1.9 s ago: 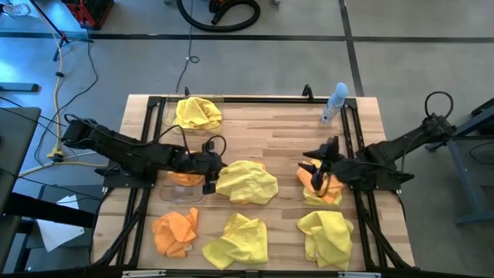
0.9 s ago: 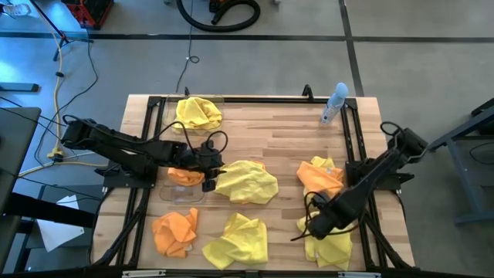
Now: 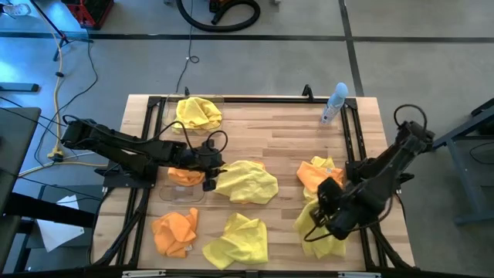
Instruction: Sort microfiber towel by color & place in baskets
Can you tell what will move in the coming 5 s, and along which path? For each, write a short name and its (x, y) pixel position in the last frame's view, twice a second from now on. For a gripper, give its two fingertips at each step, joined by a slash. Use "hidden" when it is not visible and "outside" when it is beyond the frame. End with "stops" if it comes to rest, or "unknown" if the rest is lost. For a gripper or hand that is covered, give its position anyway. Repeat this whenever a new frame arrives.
yellow microfiber towel: (320, 229) (304, 186) (280, 156) (257, 148) (249, 139) (231, 118) (217, 115) (205, 116) (195, 117) stops
robot's left gripper: (227, 165)/(227, 170) (235, 159)/(236, 168) (245, 139)/(247, 155) (252, 121)/(254, 136) (261, 128)/(262, 138) (240, 110)/(240, 110) (215, 75)/(215, 75) (209, 89)/(209, 89) (206, 106)/(206, 106) (199, 112)/(199, 112) (198, 111)/(202, 112)
robot's right gripper: (320, 201)/(320, 201) (313, 162)/(313, 162) (285, 143)/(285, 143) (260, 128)/(260, 128) (253, 127)/(253, 126) (270, 133)/(272, 127) (276, 153)/(279, 148) (274, 172)/(277, 168) stops

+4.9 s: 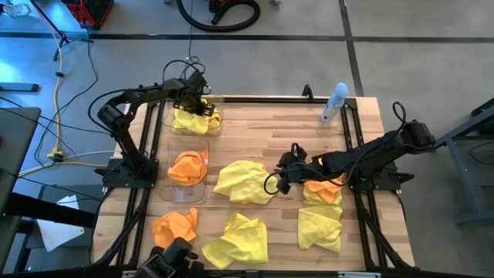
robot's left gripper: (198, 112)/(202, 113) (195, 100)/(199, 100) (190, 110)/(194, 111) (193, 120)/(197, 120) (190, 108)/(194, 108) (179, 85)/(184, 85) (187, 109)/(191, 110) (193, 115)/(197, 116) (193, 118)/(198, 118) (190, 108)/(195, 108) (190, 105)/(195, 105)

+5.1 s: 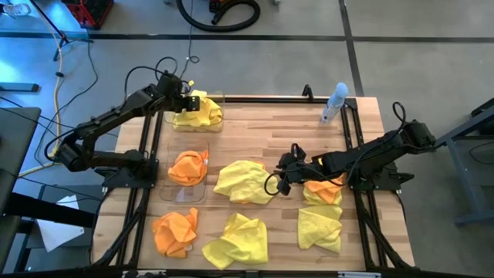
robot's left gripper: (189, 104)/(194, 104) (186, 104)/(196, 104) (187, 110)/(197, 109) (192, 116)/(201, 116) (192, 108)/(201, 109) (208, 138)/(214, 147) (208, 168)/(212, 178) (197, 195)/(202, 203) (172, 228)/(181, 235) (168, 231)/(174, 242) (178, 224)/(179, 237)

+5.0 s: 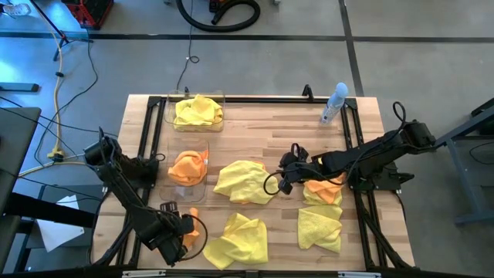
orange microfiber towel: (177, 232) (177, 232) (178, 231) (185, 213) (196, 183) (195, 161) (189, 166) (184, 175) stops
robot's left gripper: (178, 224)/(179, 237) (181, 218)/(182, 231) (184, 227)/(184, 233) (175, 224)/(175, 224) (187, 185)/(187, 185) (181, 141)/(181, 141) (182, 146)/(182, 146) (170, 158)/(170, 158) (202, 169)/(202, 169) (187, 171)/(187, 171) (191, 172)/(192, 174)

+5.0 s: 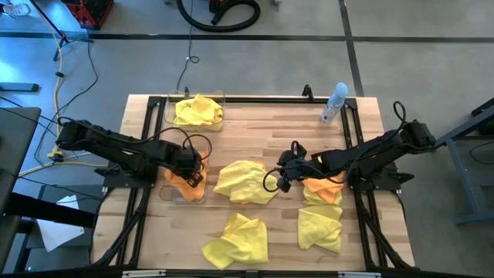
pale yellow microfiber towel: (246, 182) (246, 182) (246, 182) (246, 182) (246, 182) (246, 182) (246, 182) (246, 182) (246, 177) (233, 147) (203, 106)
robot's left gripper: (191, 172)/(192, 174) (188, 170)/(192, 174) (183, 165)/(187, 170) (186, 164)/(190, 169) (208, 175)/(209, 182) (202, 176)/(202, 183) (203, 182)/(201, 189) (203, 174)/(202, 182) (196, 169)/(195, 176) stops
robot's right gripper: (275, 168)/(277, 164) (275, 168)/(277, 164) (275, 168)/(277, 164) (275, 165)/(277, 162) (273, 163)/(275, 159) (259, 167)/(262, 160) (250, 174)/(252, 165) (250, 181)/(250, 175) (254, 169)/(254, 169) (238, 127)/(238, 127) (214, 88)/(215, 88)

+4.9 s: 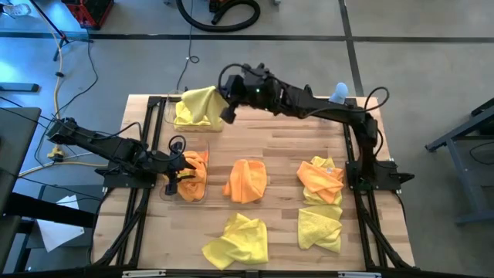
robot's left gripper: (196, 169)/(195, 176) (196, 169)/(195, 176) (196, 167)/(196, 174) (196, 167)/(196, 174) (197, 167)/(197, 174) (201, 166)/(201, 173) (201, 127)/(205, 132) (207, 105)/(212, 107) (204, 110)/(210, 111) (205, 115)/(210, 115) (199, 106)/(205, 108)
robot's right gripper: (217, 90)/(217, 90) (204, 89)/(204, 89) (200, 91)/(200, 91) (209, 111)/(209, 111) (217, 118)/(221, 110) (242, 133)/(245, 127) (271, 156)/(273, 152) (272, 166)/(275, 162) stops

